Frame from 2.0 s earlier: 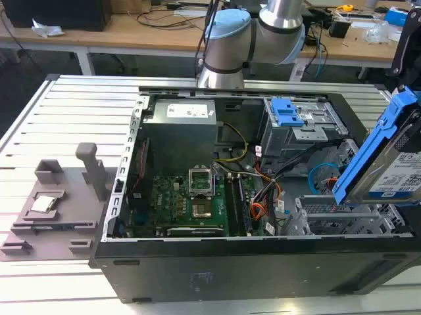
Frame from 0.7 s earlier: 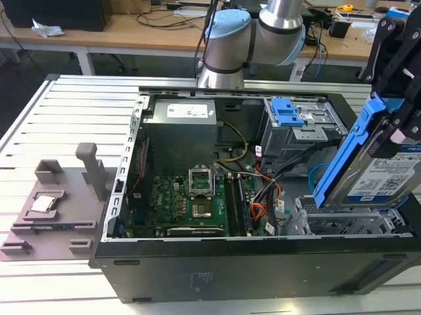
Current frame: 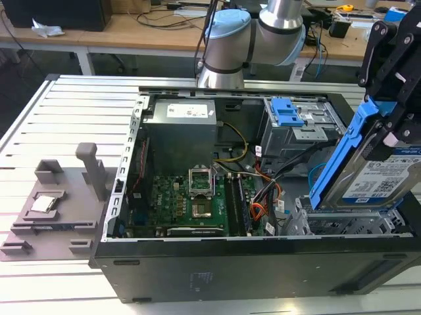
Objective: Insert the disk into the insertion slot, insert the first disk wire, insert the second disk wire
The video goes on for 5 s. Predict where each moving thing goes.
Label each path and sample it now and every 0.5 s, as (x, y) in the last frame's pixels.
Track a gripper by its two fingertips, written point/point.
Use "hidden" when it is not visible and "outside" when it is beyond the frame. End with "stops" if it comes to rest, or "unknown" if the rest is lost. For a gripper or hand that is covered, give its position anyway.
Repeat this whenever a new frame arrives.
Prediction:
hard disk in blue caddy: (383, 157) (379, 161) (374, 162) (368, 162) (363, 163) (363, 163) (369, 163) (366, 172) (356, 185) (346, 199) (336, 213)
gripper: (358, 135)/(369, 154) (354, 139)/(365, 158) (350, 141)/(361, 159) (344, 139)/(354, 156) (339, 144)/(348, 161) (338, 144)/(346, 161) (345, 143)/(354, 160) (351, 144)/(360, 160) (346, 149)/(355, 166) (338, 159)/(346, 175) (337, 157)/(348, 178)

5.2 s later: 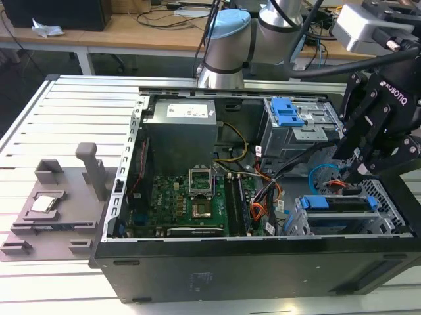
gripper: (337, 157)/(348, 178) (338, 160)/(346, 176) (341, 168)/(342, 168) (341, 168)/(341, 168) (341, 168)/(341, 169) (345, 170)/(345, 171) (348, 178)/(349, 178) (352, 183)/(352, 184) (352, 182)/(352, 182) (350, 178)/(354, 186) (349, 177)/(354, 189)

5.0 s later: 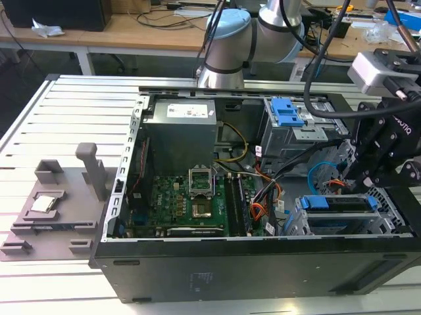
gripper: (349, 177)/(354, 189) (345, 183)/(350, 194) (344, 183)/(350, 195) (346, 187)/(348, 191) (347, 187)/(348, 191) (352, 189)/(354, 192) (351, 190)/(353, 194) (350, 192)/(351, 196) (349, 194)/(350, 198) (348, 194)/(350, 198) (354, 184)/(358, 192)

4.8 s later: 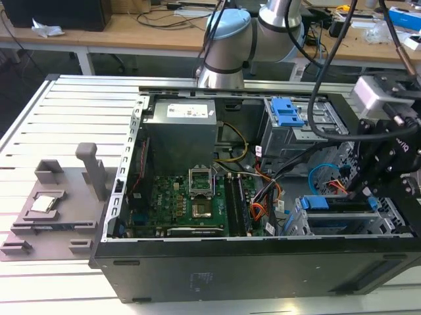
gripper: (350, 190)/(354, 197) (360, 181)/(361, 182) (367, 173)/(367, 174) (367, 173)/(367, 173) (367, 173)/(367, 173) (364, 167)/(370, 179) (360, 165)/(367, 176) (349, 159)/(356, 170) (337, 161)/(344, 172) (335, 162)/(342, 173) (337, 167)/(339, 170)

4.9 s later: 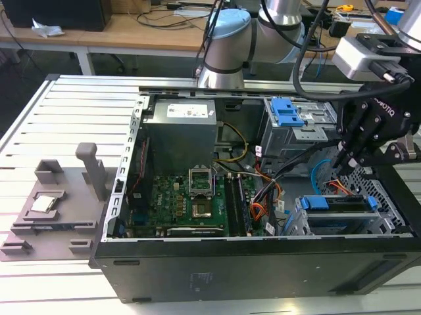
blue SATA data cable: (325, 171) (325, 175) (325, 179) stops
gripper: (337, 166)/(339, 170) (340, 173)/(343, 177) (340, 186)/(342, 190) (340, 189)/(342, 193) (339, 191)/(341, 195) (338, 191)/(340, 195) (337, 193)/(339, 197) (336, 194)/(338, 198) (336, 194)/(338, 198) (341, 184)/(345, 192) (348, 181)/(348, 181)

